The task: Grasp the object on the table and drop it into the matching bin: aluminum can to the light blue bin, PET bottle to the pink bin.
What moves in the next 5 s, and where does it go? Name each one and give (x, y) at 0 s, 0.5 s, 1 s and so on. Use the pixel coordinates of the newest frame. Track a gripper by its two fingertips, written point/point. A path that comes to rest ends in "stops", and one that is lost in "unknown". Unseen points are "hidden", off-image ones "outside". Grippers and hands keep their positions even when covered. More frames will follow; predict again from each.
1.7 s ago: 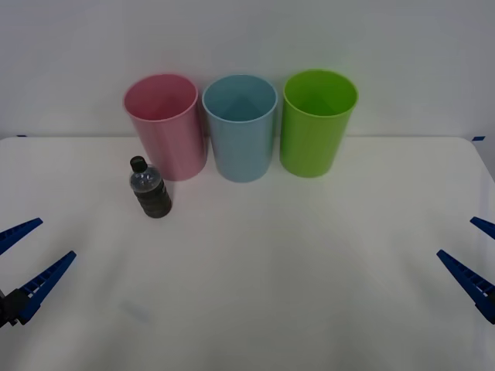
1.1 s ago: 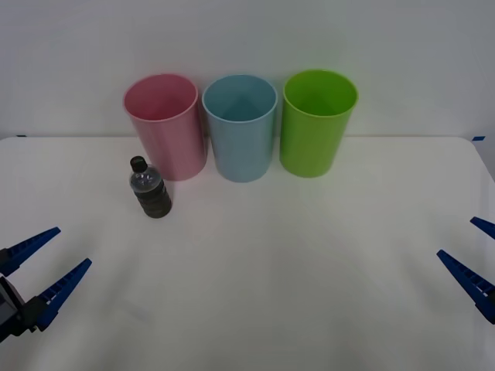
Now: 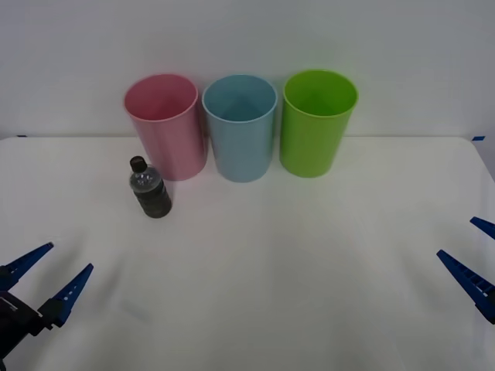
PET bottle with dark drink: (150, 189) (150, 189) (150, 189) (150, 189) (150, 189) (150, 189) (150, 189) (147, 189) (126, 190) (97, 187) (74, 135)
robot's left gripper: (91, 266)/(54, 246) (117, 242)/(81, 226) (132, 223)/(98, 208) (149, 208)/(115, 193) (165, 195)/(129, 182) (172, 190)/(137, 176) (170, 188)/(142, 177) (160, 184)/(152, 181) (141, 188)/(133, 184) (109, 181)/(101, 178) (74, 137)/(67, 134)

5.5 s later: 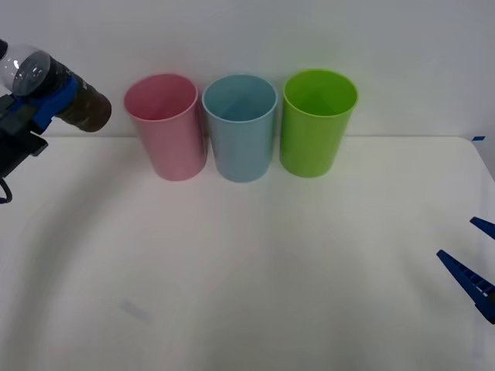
PET bottle with dark drink: (53, 87) (82, 64) (112, 45) (133, 42) (142, 41) (151, 72) (164, 124) hidden hidden hidden hidden
robot's left gripper: (67, 81)/(59, 79) (102, 53)/(94, 49) (126, 40)/(118, 36) (148, 38)/(140, 34) (155, 38)/(145, 33) (173, 45)/(134, 28) (168, 52)/(129, 35) (126, 75)/(89, 59) (84, 115)/(47, 98) (56, 186)/(19, 162) (38, 238)/(1, 212)

